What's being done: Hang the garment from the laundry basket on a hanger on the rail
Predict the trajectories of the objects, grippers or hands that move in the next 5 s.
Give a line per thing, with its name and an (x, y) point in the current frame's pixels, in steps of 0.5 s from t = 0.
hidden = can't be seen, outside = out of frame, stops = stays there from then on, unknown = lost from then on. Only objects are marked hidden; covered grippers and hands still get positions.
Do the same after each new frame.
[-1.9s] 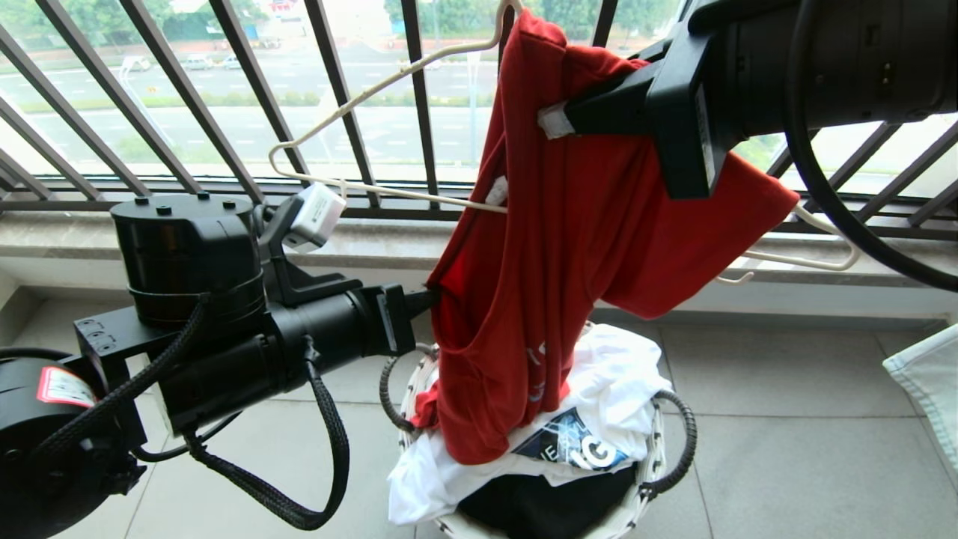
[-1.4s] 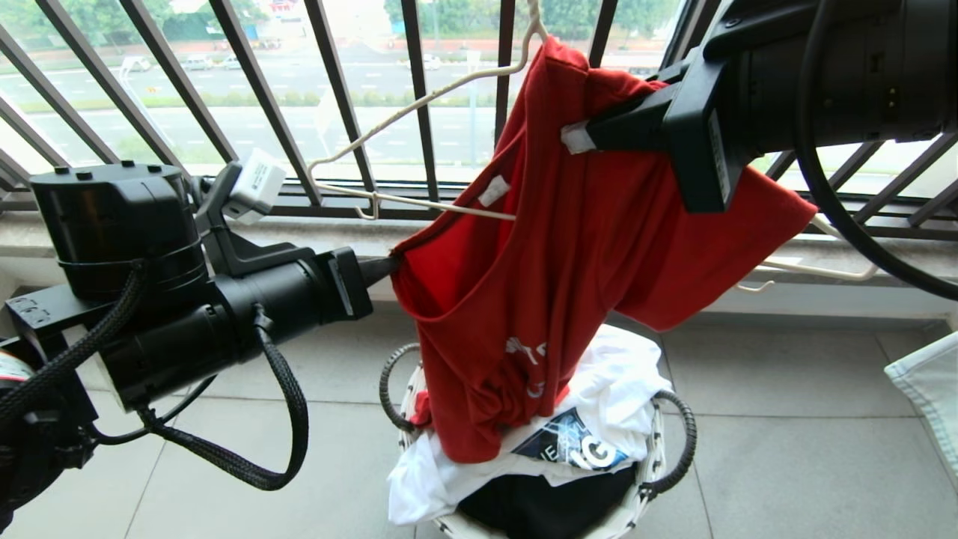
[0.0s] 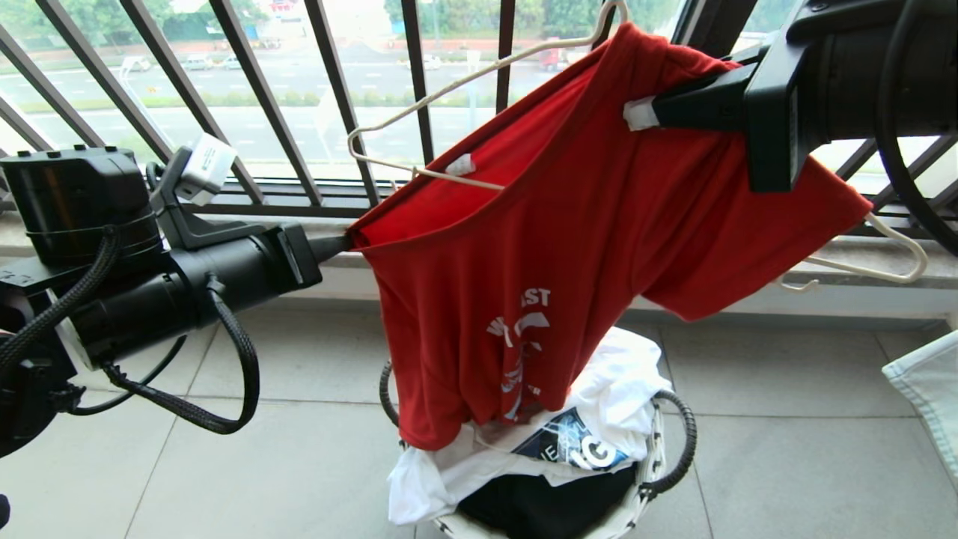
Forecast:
red T-shirt: (581, 228) (586, 223) (587, 243) (566, 247) (534, 262) (508, 258) (482, 251) (457, 244) (467, 262) stops
white wire hanger: (626, 147) (613, 139) (617, 168) (610, 183) (574, 201) (552, 203) (533, 203) (513, 202) (518, 219) (514, 223) (509, 226)
robot's left gripper: (331, 246) (359, 267) (340, 248) (300, 217) (267, 191) (249, 156) (280, 64) (394, 34) (443, 76) (324, 73) (230, 72)
robot's right gripper: (667, 102) (653, 96) (650, 128) (638, 150) (609, 179) (556, 189) (519, 175) (505, 194) (509, 215) (518, 219) (521, 227)

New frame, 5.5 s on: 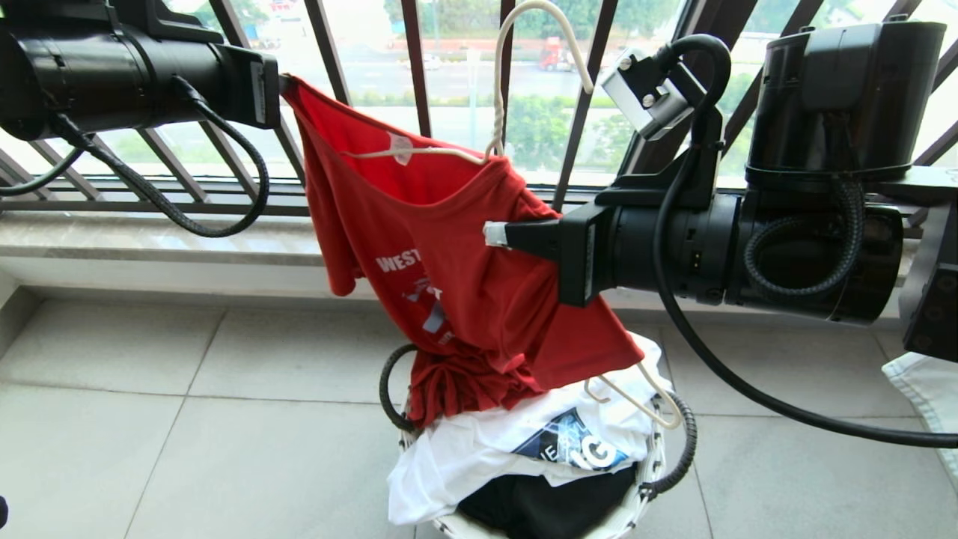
red T-shirt: (458, 266) (465, 271) (465, 271) (463, 263) (459, 256) (452, 252) (445, 246) (438, 241) (445, 247) (454, 257) (452, 268)
robot's left gripper: (266, 83) (290, 78) (310, 86) (293, 58) (291, 54) (317, 50) (307, 64) (255, 47) (279, 50) (304, 49) (337, 69)
robot's right gripper: (515, 236) (509, 251) (505, 247) (514, 237) (515, 230) (505, 240) (510, 234) (513, 232) (511, 231) (509, 231) (495, 240)

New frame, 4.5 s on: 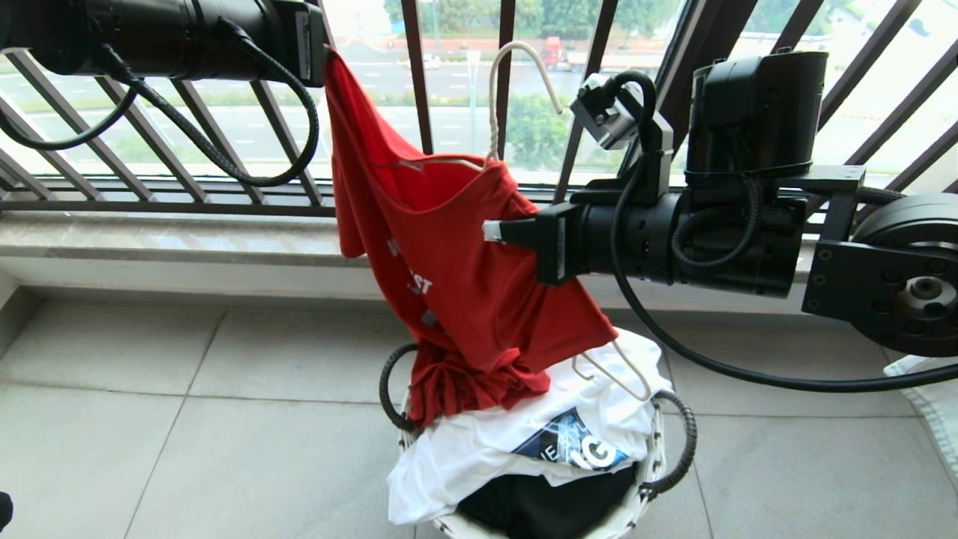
red T-shirt: (455, 258) (452, 269) (449, 259) (441, 240) (440, 241) (440, 226) (441, 215) (446, 214) (451, 208) (453, 216) (455, 228)
white wire hanger: (500, 229) (489, 242) (483, 246) (472, 232) (470, 226) (470, 211) (471, 202) (473, 198) (480, 182) stops
robot's left gripper: (306, 49) (339, 70) (364, 39) outside (380, 30) outside outside outside outside outside (451, 31)
robot's right gripper: (509, 231) (492, 242) (469, 247) (442, 246) (443, 230) (447, 217) (450, 207) (443, 204) (448, 186) stops

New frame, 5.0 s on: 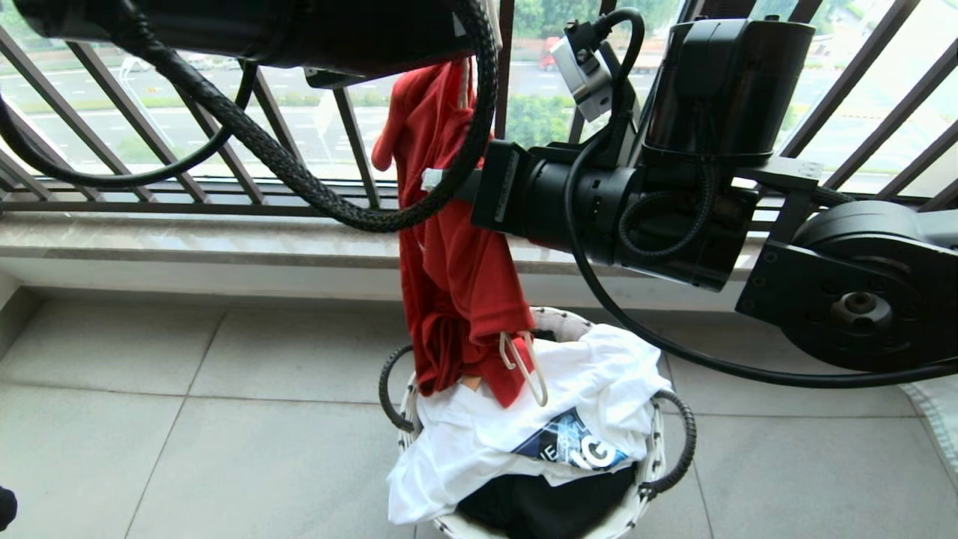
red T-shirt: (455, 228) (457, 237) (458, 244) (461, 252) (457, 250) (461, 249) (468, 245) (474, 239) (476, 235) (475, 236) (468, 243)
white wire hanger: (477, 189) (477, 187) (476, 190) (476, 190) (476, 189) (480, 184) (490, 175) (496, 166) (498, 160) (498, 163) (491, 178)
robot's left gripper: (451, 31) (438, 48) (459, 67) (448, 83) (397, 104) (329, 112) (339, 188) (369, 167) (379, 141) (381, 116) (367, 87)
robot's right gripper: (450, 189) (452, 189) (450, 193) (450, 193) (450, 191) (453, 186) (464, 173) (469, 163) (472, 158) (473, 158) (466, 173)

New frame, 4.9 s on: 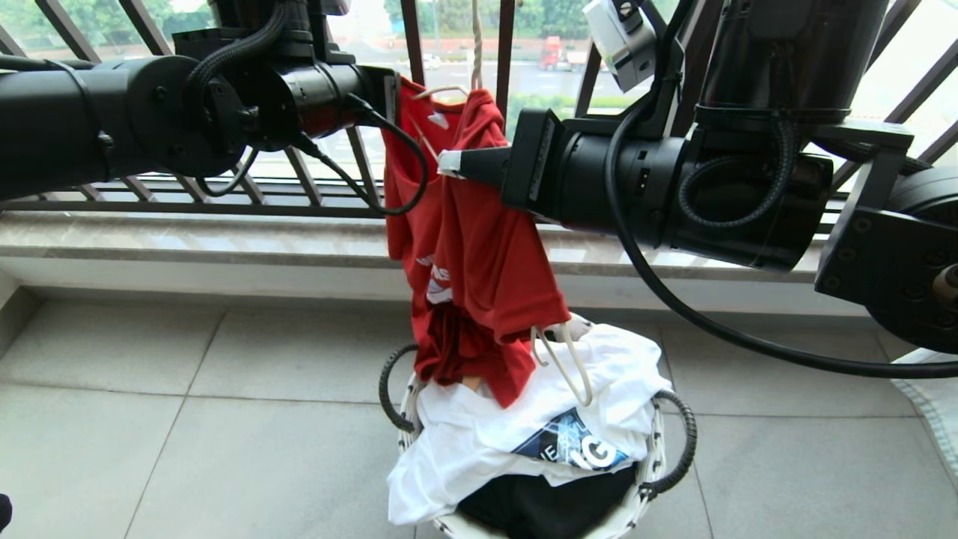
red T-shirt: (470, 243) (458, 245) (448, 248) (449, 245) (455, 240) (460, 235) (463, 237) (465, 238) (463, 240) (453, 240) (445, 239)
white wire hanger: (494, 175) (475, 199) (459, 221) (463, 217) (472, 200) (479, 188) (484, 183) (486, 180) (486, 180) (480, 189) (475, 195)
robot's left gripper: (368, 89) (368, 70) (351, 39) (345, 28) (348, 30) (343, 36) (344, 48) (362, 48) (377, 64) (313, 50) (308, 52)
robot's right gripper: (468, 172) (439, 207) (419, 228) (420, 228) (439, 205) (452, 193) (456, 189) (458, 186) (464, 181) (458, 196) (454, 199)

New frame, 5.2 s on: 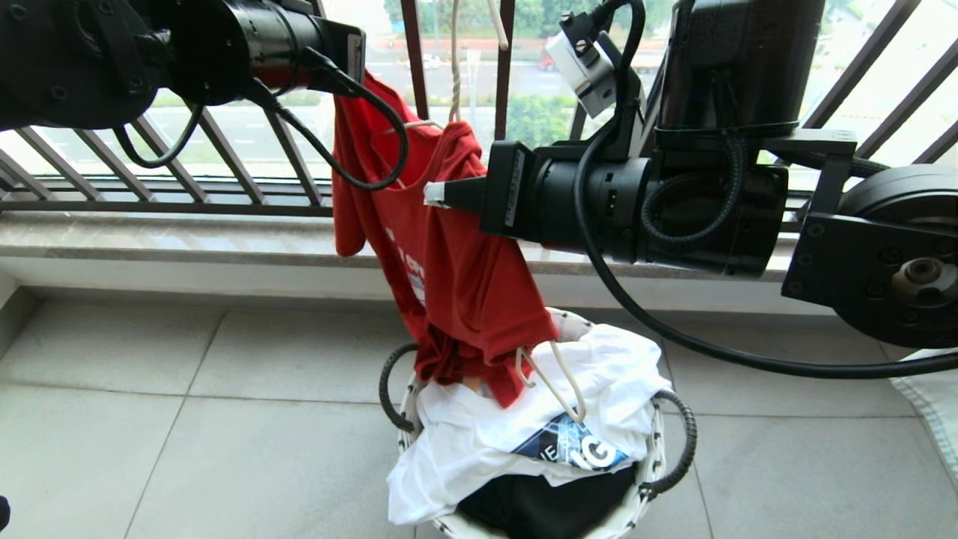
red T-shirt: (443, 238) (447, 234) (442, 229) (443, 226) (443, 225) (446, 225) (449, 231) (459, 247) (469, 262) (477, 269) (481, 274)
robot's left gripper: (320, 49) (335, 34) (355, 12) (373, 20) (387, 27) (412, 31) (421, 32) (430, 42) (437, 58) (305, 102) (232, 137)

